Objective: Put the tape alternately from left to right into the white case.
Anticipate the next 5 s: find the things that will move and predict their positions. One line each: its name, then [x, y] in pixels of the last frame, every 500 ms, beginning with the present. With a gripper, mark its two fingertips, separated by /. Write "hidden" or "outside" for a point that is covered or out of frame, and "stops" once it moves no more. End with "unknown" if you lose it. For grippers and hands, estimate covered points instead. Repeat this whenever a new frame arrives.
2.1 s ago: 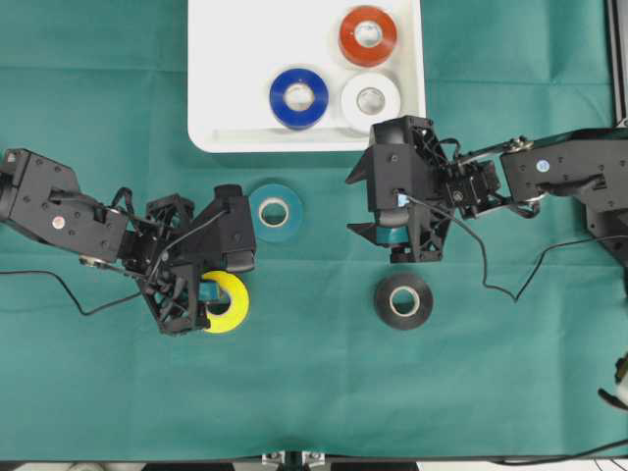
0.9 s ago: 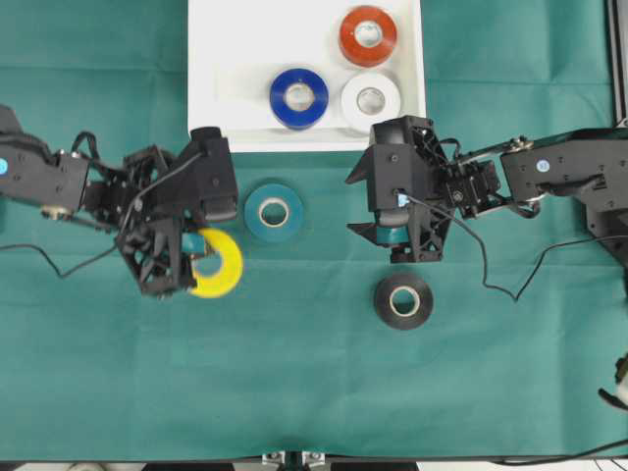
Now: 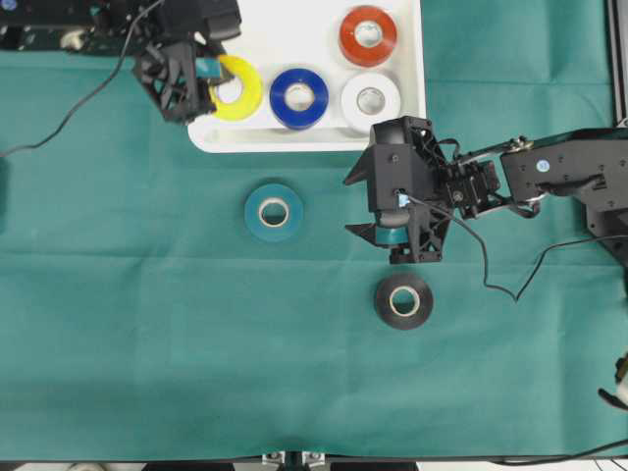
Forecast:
yellow tape roll: [230, 88] [242, 48] [237, 26] [240, 34] stops
robot's left gripper: [230, 63]/[231, 68] [242, 26]/[244, 31] [236, 5]/[238, 10] outside/[243, 23] outside/[237, 42] outside/[242, 58] [222, 53]/[231, 122] [224, 118]/[225, 188] [216, 158]/[212, 228] stops
robot's right gripper: [349, 233]/[350, 180] [349, 233]/[350, 180] [349, 233]/[350, 181] [349, 233]/[350, 181] [349, 233]/[350, 181] [349, 233]/[350, 181] [349, 233]/[350, 181] [349, 233]/[350, 181] [348, 234]/[349, 181] [351, 248]/[350, 195] [378, 274]/[378, 222]

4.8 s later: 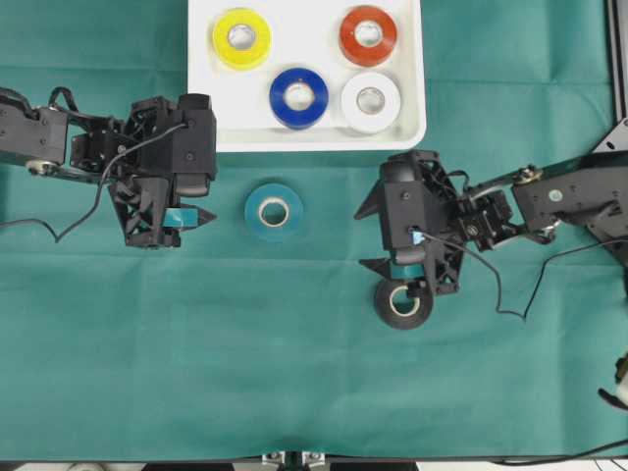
black tape roll: [403, 301] [403, 301] [403, 301] [403, 301] [397, 295] [392, 297] [370, 263] [338, 179] [320, 102] [306, 39] [306, 29]
robot's right gripper: [363, 268]/[361, 214] [398, 291]/[396, 239] [403, 301]/[401, 250] [398, 303]/[397, 254] [392, 289]/[391, 272] [388, 290]/[388, 272] [369, 267]/[370, 249] [331, 153]/[335, 135] [312, 67]/[318, 50] [305, 28]/[313, 14] [308, 14]/outside

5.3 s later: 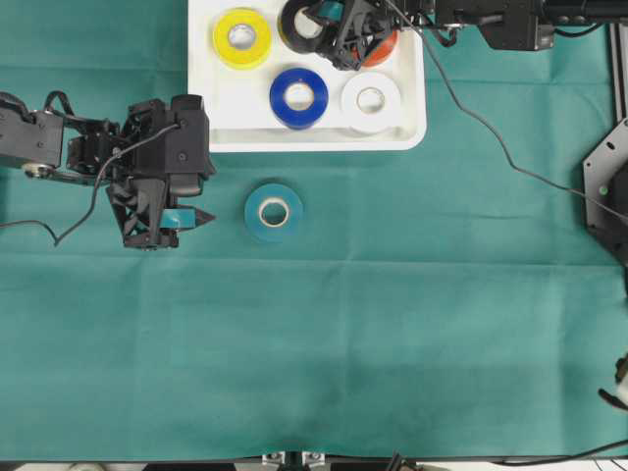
black tape roll: [306, 24] [300, 38] stops
robot's left gripper: [215, 161]/[212, 229] [215, 161]/[212, 229] [215, 161]/[213, 229] [219, 160]/[216, 228] [223, 159]/[221, 228] [230, 162]/[227, 230] [255, 172]/[252, 239] [270, 198]/[263, 265] [276, 199]/[269, 265] [287, 209]/[279, 274] [280, 211]/[272, 274]
robot's right gripper: [307, 12]/outside [299, 26]/outside [315, 36]/outside [326, 86]/[342, 37] [364, 164]/[368, 111] [388, 203]/[387, 149] stops

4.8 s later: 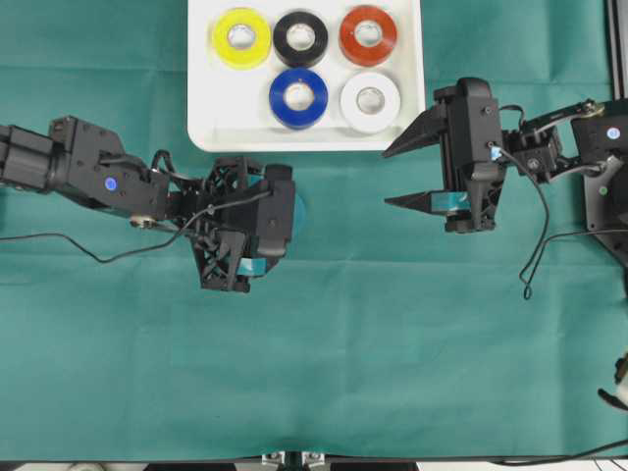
teal tape roll: [274, 212] [274, 212] [267, 212] [260, 212] [253, 202] [246, 156] [238, 111] [236, 90] [240, 98] stops
robot's left gripper: [284, 210]/[276, 274] [278, 228]/[274, 258] [278, 238]/[277, 242] [273, 235]/[272, 240] [255, 215]/[255, 220] [245, 147]/[245, 152] [241, 101]/[241, 105] [242, 102]/[243, 107] [241, 86]/[244, 125] [241, 88]/[244, 129] [244, 105]/[244, 147]

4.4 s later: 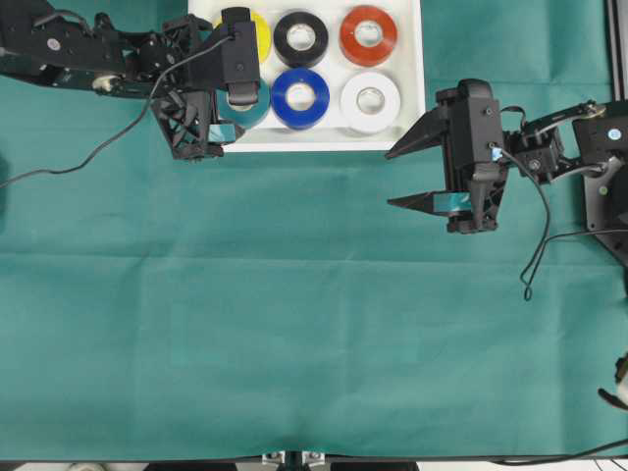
robot's left gripper: [241, 88]/[244, 129] [245, 92]/[247, 134] [237, 152]/[233, 194] [237, 186]/[232, 228] [232, 187]/[227, 229] [208, 182]/[203, 225] [181, 173]/[176, 216] [152, 164]/[147, 209] [120, 151]/[116, 197] [83, 140]/[80, 187] [72, 136]/[69, 183]
robot's right gripper: [394, 206]/[392, 154] [394, 207]/[392, 154] [394, 207]/[392, 154] [394, 207]/[393, 154] [395, 212]/[393, 159] [413, 208]/[410, 154] [446, 194]/[446, 138] [483, 189]/[483, 132] [499, 183]/[501, 126] [504, 185]/[506, 128] [508, 184]/[510, 128]

